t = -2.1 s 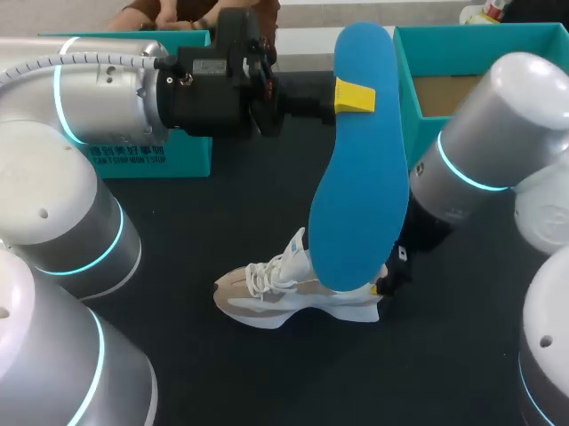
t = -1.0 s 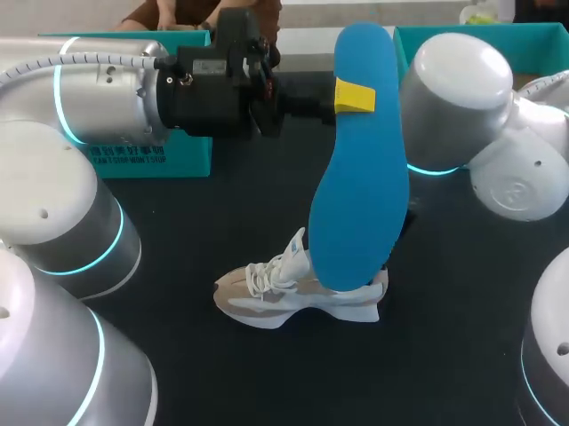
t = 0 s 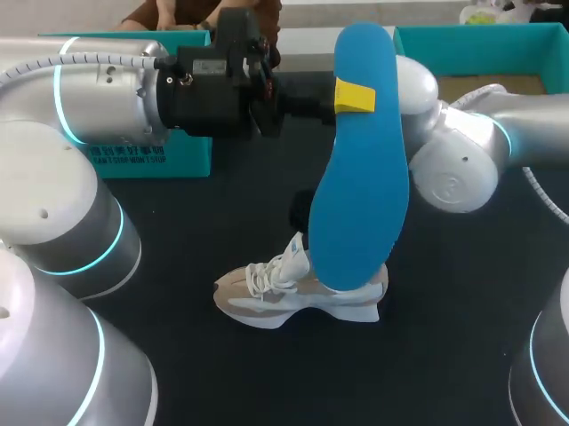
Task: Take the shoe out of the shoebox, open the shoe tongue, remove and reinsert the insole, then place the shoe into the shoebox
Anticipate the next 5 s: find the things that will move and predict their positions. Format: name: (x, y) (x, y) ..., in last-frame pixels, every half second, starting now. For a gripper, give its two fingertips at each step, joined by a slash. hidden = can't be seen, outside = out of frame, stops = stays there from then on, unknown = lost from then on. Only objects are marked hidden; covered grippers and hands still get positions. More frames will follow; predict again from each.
white and beige sneaker: (302, 289) (302, 290) (300, 287) (298, 271) (297, 263) (305, 253) (307, 247) (305, 244) (303, 242) (300, 247) (299, 248)
robot's right gripper: (326, 277)/(327, 259) (327, 287)/(328, 272) (328, 279)/(328, 278) (330, 276)/(331, 275) (324, 271)/(325, 271) (333, 272)/(334, 272) (337, 264)/(338, 264) (333, 264)/(334, 264) (325, 264)/(327, 264) (322, 272)/(323, 272) (314, 272)/(324, 274)

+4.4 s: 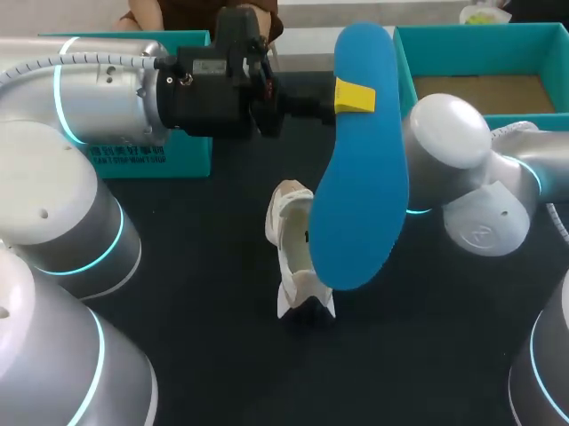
blue and black insole: (362, 165) (362, 165) (362, 165) (362, 165) (362, 165) (362, 165) (362, 165) (362, 165) (362, 165) (349, 160) (328, 152)
robot's left gripper: (374, 106)/(374, 104) (374, 106)/(374, 104) (374, 106)/(374, 104) (374, 106)/(374, 104) (374, 106)/(374, 104) (374, 106)/(374, 104) (374, 106)/(374, 104) (374, 106)/(374, 104) (374, 106)/(374, 104) (368, 102)/(368, 101) (326, 121)/(326, 122)
robot's right gripper: (322, 270)/(323, 270) (318, 273)/(322, 274) (298, 260)/(334, 268) (291, 235)/(331, 252) (307, 232)/(341, 252) (311, 219)/(339, 244) (350, 192)/(362, 221) (375, 168)/(373, 203) (382, 160)/(380, 200) stops

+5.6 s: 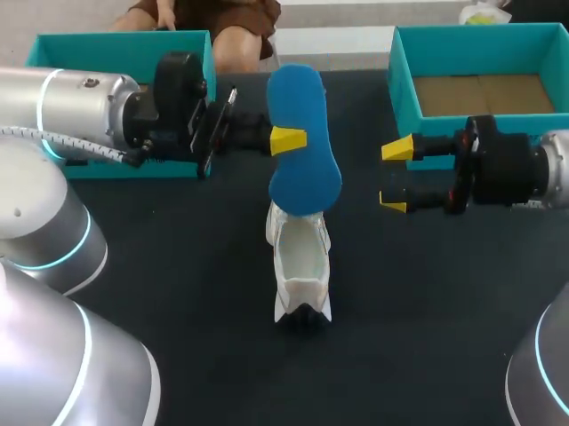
blue and black insole: (302, 142) (294, 143) (291, 173) (294, 196) (301, 203) (307, 209) (322, 210) (329, 210) (332, 212) (334, 214) (329, 219)
robot's left gripper: (306, 137)/(306, 139) (298, 140)/(298, 144) (295, 172)/(294, 175) (292, 211)/(292, 213) (295, 224)/(294, 226) (311, 235)/(311, 237) (327, 232)/(327, 233) (339, 233)/(339, 235) (337, 237)/(335, 244) (313, 202)/(300, 232) (327, 171)/(298, 207)
robot's right gripper: (381, 160)/(380, 200) (382, 160)/(380, 200) (382, 160)/(380, 199) (382, 160)/(380, 199) (373, 166)/(370, 208) (345, 167)/(342, 208) (334, 179)/(333, 199) (332, 185)/(331, 194) (332, 189)/(332, 191) (332, 194)/(331, 196) (327, 202)/(327, 204)

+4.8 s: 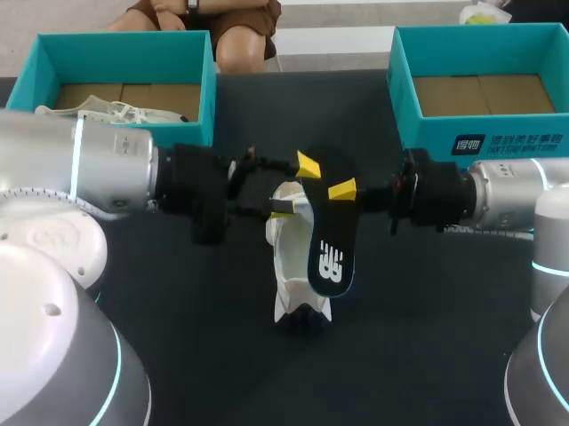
robot's left gripper: (315, 178)/(294, 211) (330, 165)/(295, 199) (328, 163)/(286, 194) (340, 154)/(288, 180) (348, 152)/(290, 170) (356, 146)/(296, 158) (365, 145)/(306, 154) (366, 145)/(306, 154) (364, 142)/(303, 156) (330, 142)/(275, 166) (302, 144)/(257, 169)

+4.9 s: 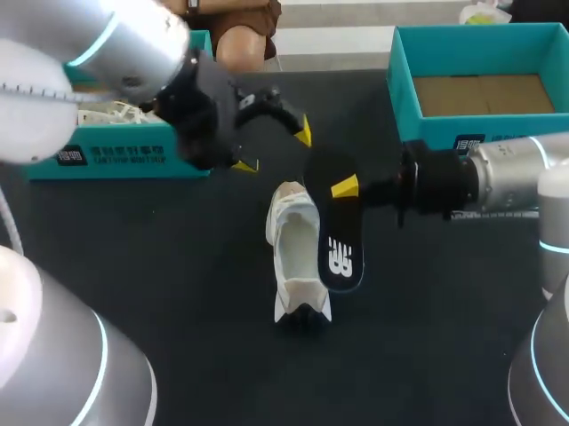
blue and black insole: (336, 216) (334, 216) (333, 215) (327, 218) (309, 214) (298, 212) (296, 211) (297, 211) (298, 211) (282, 207) (267, 203)
robot's left gripper: (307, 144)/(259, 168) (292, 143)/(258, 174) (286, 151)/(267, 190) (284, 158)/(273, 198) (296, 167)/(288, 206) (308, 173)/(305, 190) (311, 175)/(309, 186) (307, 179)/(306, 186) (305, 181)/(305, 183) (300, 182)/(300, 185) (284, 186)/(284, 190)
robot's right gripper: (332, 198)/(332, 200) (330, 198)/(330, 200) (331, 197)/(331, 198) (325, 200)/(325, 202) (307, 195)/(307, 197) (294, 195)/(294, 197) (293, 194)/(293, 195) (294, 194)/(294, 196) (294, 193)/(294, 197) (310, 190)/(314, 221) (327, 176)/(346, 197)

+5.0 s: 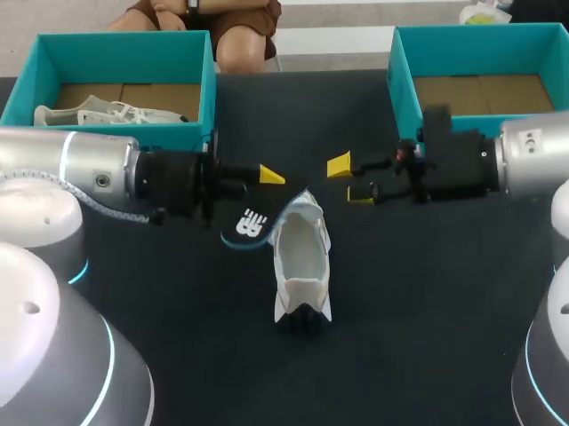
blue and black insole: (267, 203) (264, 203) (262, 202) (262, 202) (262, 202) (255, 205) (237, 211) (241, 223) (244, 235) (244, 235) (250, 251)
robot's left gripper: (284, 186)/(284, 190) (280, 186)/(279, 190) (279, 186)/(279, 190) (279, 186)/(279, 190) (279, 186)/(279, 190) (279, 186)/(279, 190) (271, 200)/(271, 204) (279, 227)/(279, 231) (279, 226)/(279, 230) (279, 226)/(279, 230) (282, 241)/(282, 245)
robot's right gripper: (327, 176)/(346, 197) (327, 180)/(354, 199) (338, 193)/(365, 186) (337, 199)/(357, 175) (351, 226)/(361, 183) (355, 229)/(362, 183) (362, 251)/(363, 204) (358, 256)/(357, 208) (356, 264)/(355, 217) (344, 268)/(342, 224) (341, 269)/(340, 224)

